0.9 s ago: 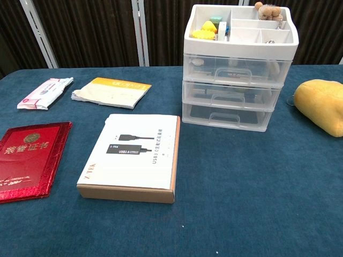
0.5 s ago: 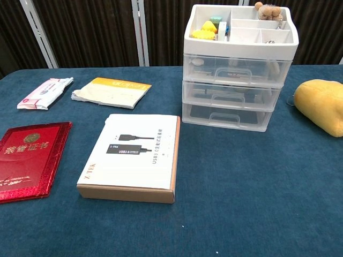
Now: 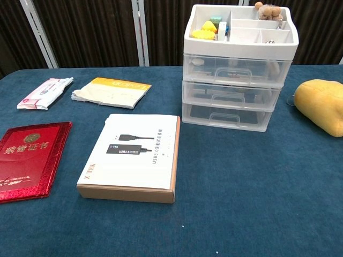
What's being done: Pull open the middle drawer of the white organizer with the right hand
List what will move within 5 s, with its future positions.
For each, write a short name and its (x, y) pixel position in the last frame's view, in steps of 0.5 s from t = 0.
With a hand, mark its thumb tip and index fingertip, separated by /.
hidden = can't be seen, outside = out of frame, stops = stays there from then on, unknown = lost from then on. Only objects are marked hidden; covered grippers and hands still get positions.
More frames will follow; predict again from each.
clear plastic middle drawer: (230, 92) (230, 92) (230, 92) (230, 92) (230, 92) (230, 92) (228, 94) (225, 100) (225, 102) stops
right robot hand: outside outside (290, 90)/(310, 115) (242, 98)/(250, 115) (230, 101)/(234, 114) (218, 101)/(221, 108) (209, 103)/(215, 106) (203, 114)/(213, 117) (210, 114)/(218, 127) (225, 103)/(238, 122) (237, 103)/(255, 109)

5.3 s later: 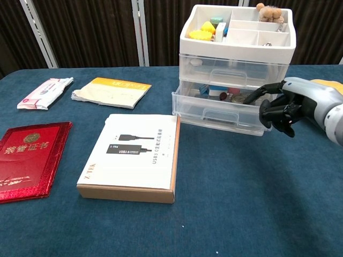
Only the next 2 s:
clear plastic middle drawer: (226, 103) (225, 110) (227, 117) stops
right robot hand: (244, 103)/(266, 101) (245, 124)/(267, 117) (254, 119)/(269, 133) (263, 99)/(264, 143) outside

